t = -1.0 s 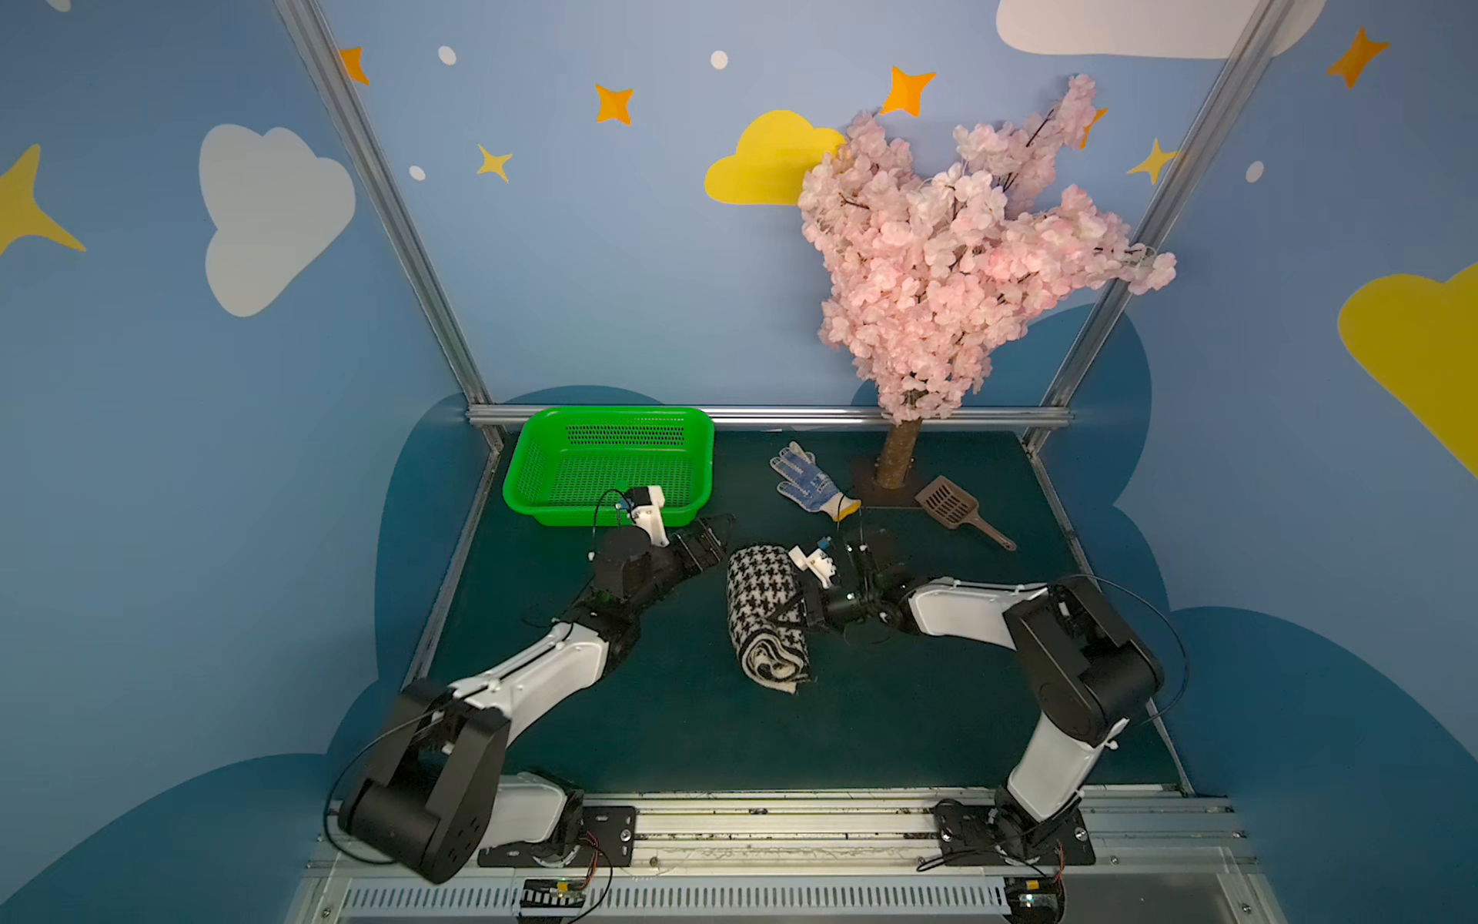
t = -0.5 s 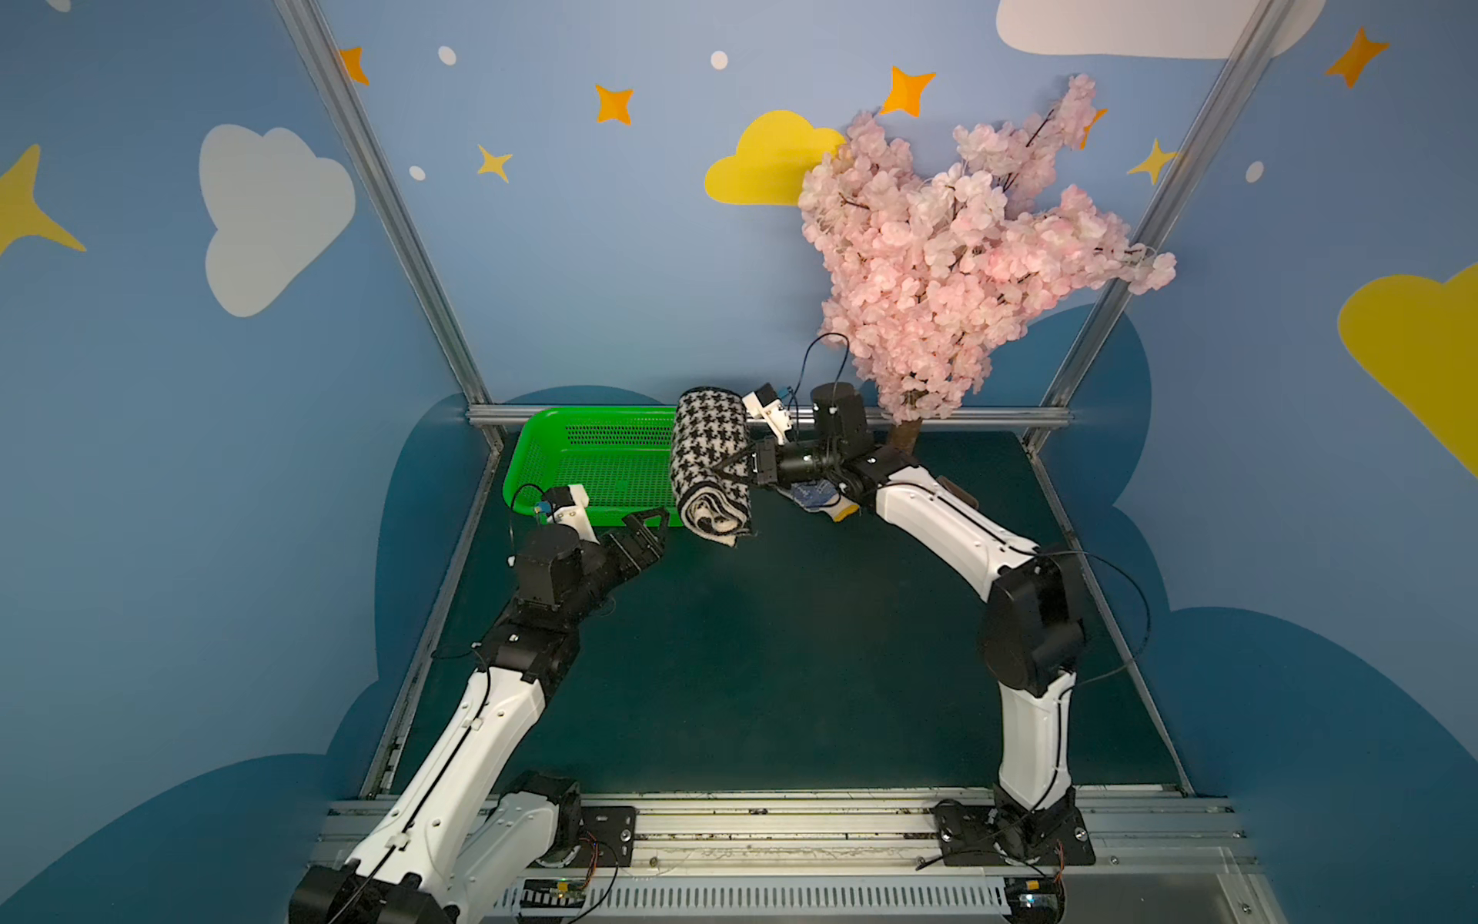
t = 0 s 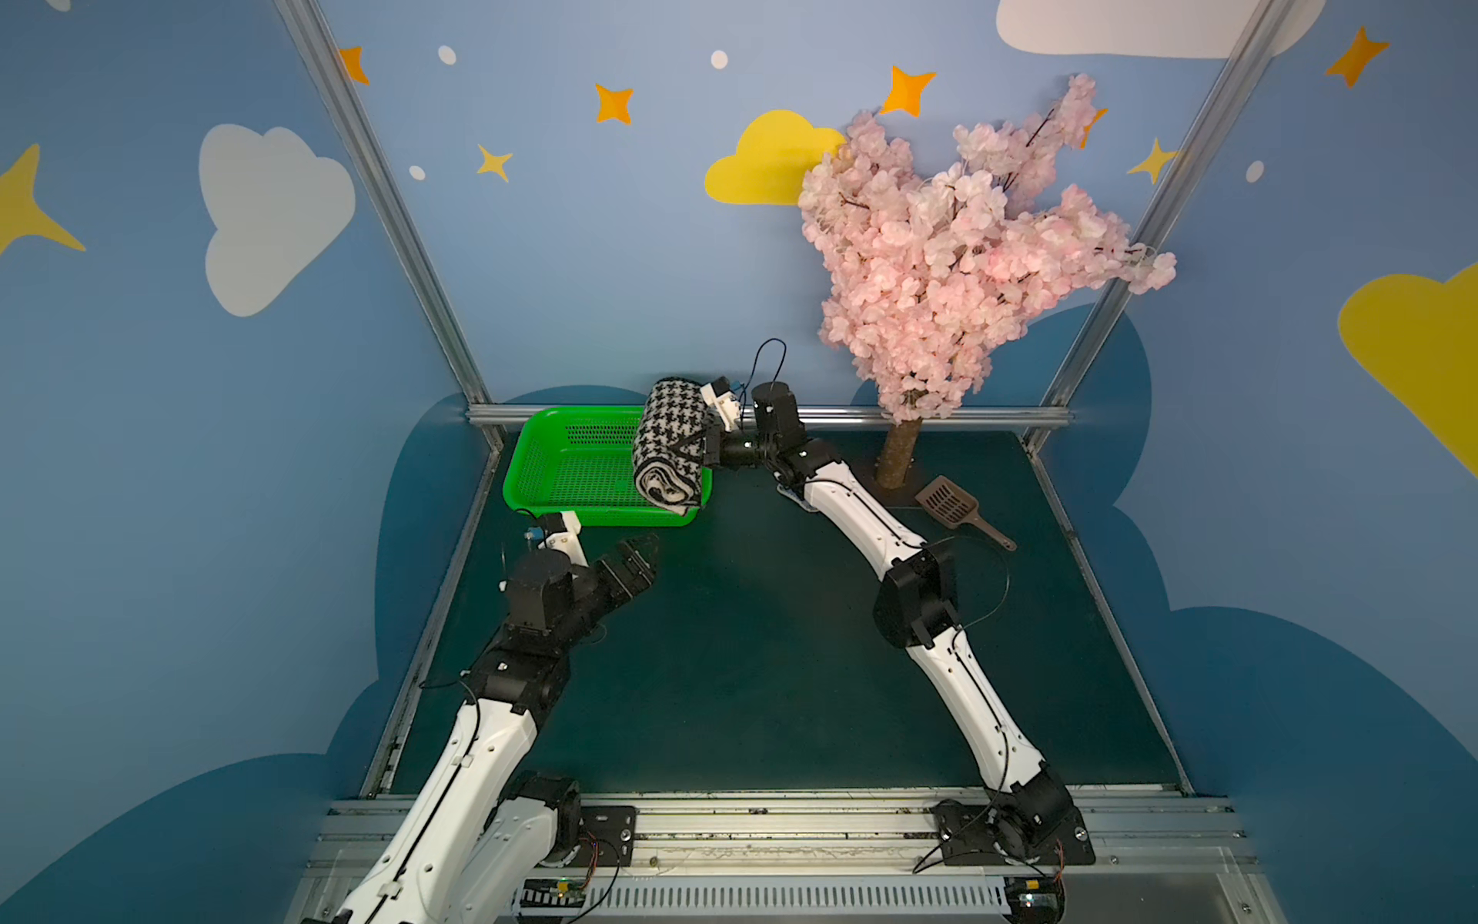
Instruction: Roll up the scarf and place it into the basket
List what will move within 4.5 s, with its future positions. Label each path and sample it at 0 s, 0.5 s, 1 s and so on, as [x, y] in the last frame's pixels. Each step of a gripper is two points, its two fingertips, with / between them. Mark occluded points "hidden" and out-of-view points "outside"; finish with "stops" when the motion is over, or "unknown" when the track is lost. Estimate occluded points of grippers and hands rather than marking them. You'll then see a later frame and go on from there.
black and white houndstooth scarf: [672, 444] [681, 450] [688, 471] [704, 491] [703, 505] stops
green plastic basket: [610, 464] [610, 467] [624, 478] [638, 487] [642, 512] stops
left gripper: [661, 566]/[649, 541] [663, 580]/[651, 557] [663, 589]/[651, 564] [657, 594]/[646, 569] [646, 600]/[635, 574] [627, 599]/[612, 574] [605, 589]/[559, 581] [611, 566]/[537, 574] [625, 543]/[556, 548] [628, 541]/[559, 545]
right gripper: [688, 457]/[688, 437] [693, 471]/[695, 450] [700, 490]/[700, 471] [704, 511]/[701, 492] [694, 518]/[690, 498] [709, 521]/[703, 497] [823, 557]/[819, 528] [936, 615]/[940, 581] [947, 622]/[955, 590] [935, 608]/[945, 580]

